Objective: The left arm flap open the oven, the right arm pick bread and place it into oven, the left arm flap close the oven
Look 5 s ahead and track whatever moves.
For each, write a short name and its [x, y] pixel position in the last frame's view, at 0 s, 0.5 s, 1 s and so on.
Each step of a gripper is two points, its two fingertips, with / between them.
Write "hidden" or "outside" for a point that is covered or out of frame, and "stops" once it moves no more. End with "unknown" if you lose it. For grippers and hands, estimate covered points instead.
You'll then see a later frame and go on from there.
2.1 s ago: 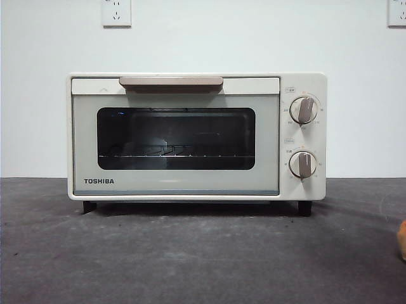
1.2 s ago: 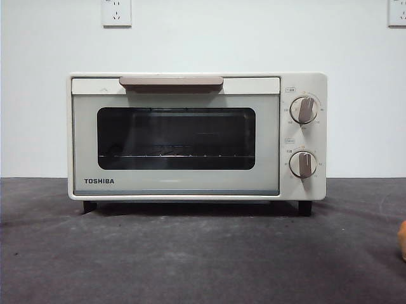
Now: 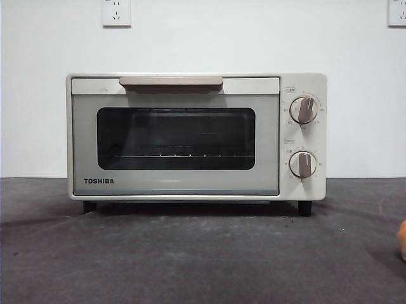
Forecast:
left gripper: outside outside outside outside outside outside outside outside outside [150, 44]/[156, 40] [163, 74]/[169, 70]
right gripper: outside outside outside outside outside [400, 221]/[405, 221] [405, 253]/[405, 253] outside outside outside outside

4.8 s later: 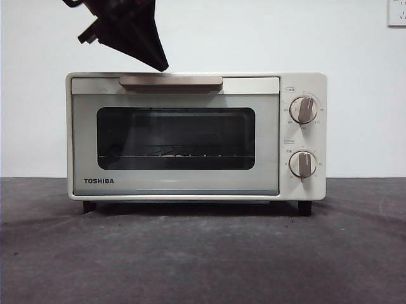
oven door with glass window: [176, 136] [176, 136] [175, 135] [172, 137] [169, 146] [166, 159] [165, 197] [165, 210] stops
golden bread loaf: hidden hidden hidden hidden hidden hidden hidden [400, 4] [314, 40] [234, 99] [209, 128]
left gripper: [162, 71]/[167, 67] [166, 79]/[172, 75] [163, 82]/[169, 78] [162, 92]/[169, 88] [158, 120]/[166, 113] [151, 156]/[159, 147] [141, 185]/[150, 178] [119, 100]/[129, 91] outside outside outside
right gripper: outside outside outside outside outside outside outside outside [288, 24]/[323, 46] [223, 82]/[245, 102] [201, 115]/[220, 131]

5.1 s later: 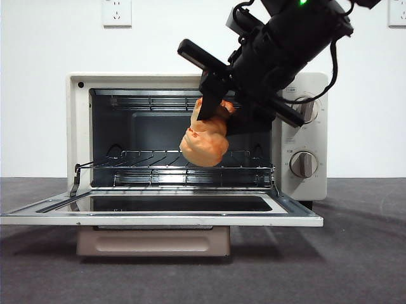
oven door with glass window: [165, 211] [165, 211] [165, 211] [165, 211] [165, 211] [165, 211] [166, 211] [165, 205] [167, 179] [176, 141] [178, 136]
golden bread loaf: [207, 132] [222, 131] [220, 138] [220, 145] [220, 145] [220, 145] [221, 145] [221, 144] [221, 139] stops
left gripper: outside outside outside outside outside [31, 140]/[38, 135] [11, 230]/[20, 225] [5, 240]/[14, 235] [26, 200]/[34, 194] [88, 106]/[91, 102] [87, 33]/[88, 29]
right gripper: [199, 120]/[218, 136] [214, 118]/[232, 133] [197, 116]/[237, 139] [202, 93]/[246, 124] [266, 0]/[294, 44] outside outside outside outside outside outside

